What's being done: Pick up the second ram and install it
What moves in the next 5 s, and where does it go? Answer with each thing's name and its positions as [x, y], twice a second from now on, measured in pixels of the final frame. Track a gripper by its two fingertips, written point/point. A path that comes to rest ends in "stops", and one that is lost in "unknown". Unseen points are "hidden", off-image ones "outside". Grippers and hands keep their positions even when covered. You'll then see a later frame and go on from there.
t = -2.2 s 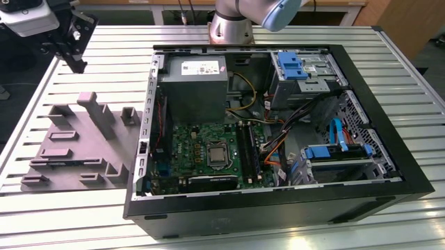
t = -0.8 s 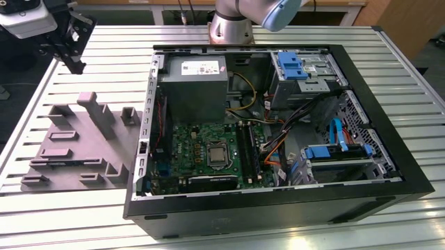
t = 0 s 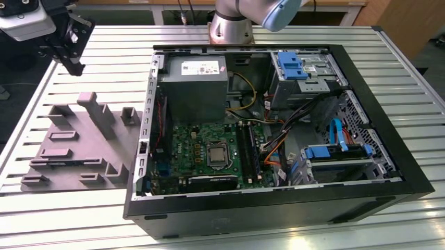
gripper: [79, 77]/[78, 77] [78, 78]/[78, 78] [77, 79]/[77, 79] [76, 80]/[76, 80] [76, 81]/[75, 81] [75, 82]/[75, 82] [74, 83]/[74, 83] stops

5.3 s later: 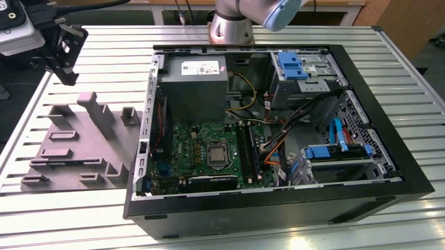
gripper: [72, 86]/[72, 86] [72, 87]/[72, 87] [71, 88]/[71, 88] [71, 89]/[71, 89] [71, 90]/[70, 90] [70, 91]/[70, 91] [70, 91]/[69, 91] [69, 93]/[69, 93] [68, 94]/[68, 94] stops

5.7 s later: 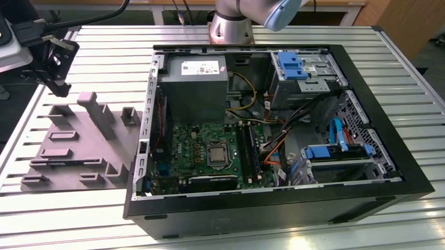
gripper: [65, 98]/[64, 98] [64, 99]/[63, 99] [62, 99]/[62, 99] [61, 100]/[60, 100] [59, 100]/[59, 100] [58, 101]/[57, 101] [56, 101]/[56, 101] [55, 102]/[54, 102] [53, 102]/[53, 102] stops

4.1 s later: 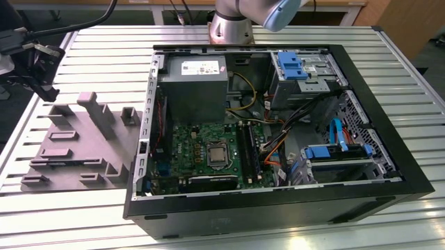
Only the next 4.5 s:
gripper: [53, 103]/[53, 103] [52, 103]/[52, 103] [51, 104]/[50, 104] [49, 104]/[49, 104] [48, 105]/[48, 105] [47, 106]/[46, 106] [45, 107]/[45, 107] [44, 108]/[43, 108] stops

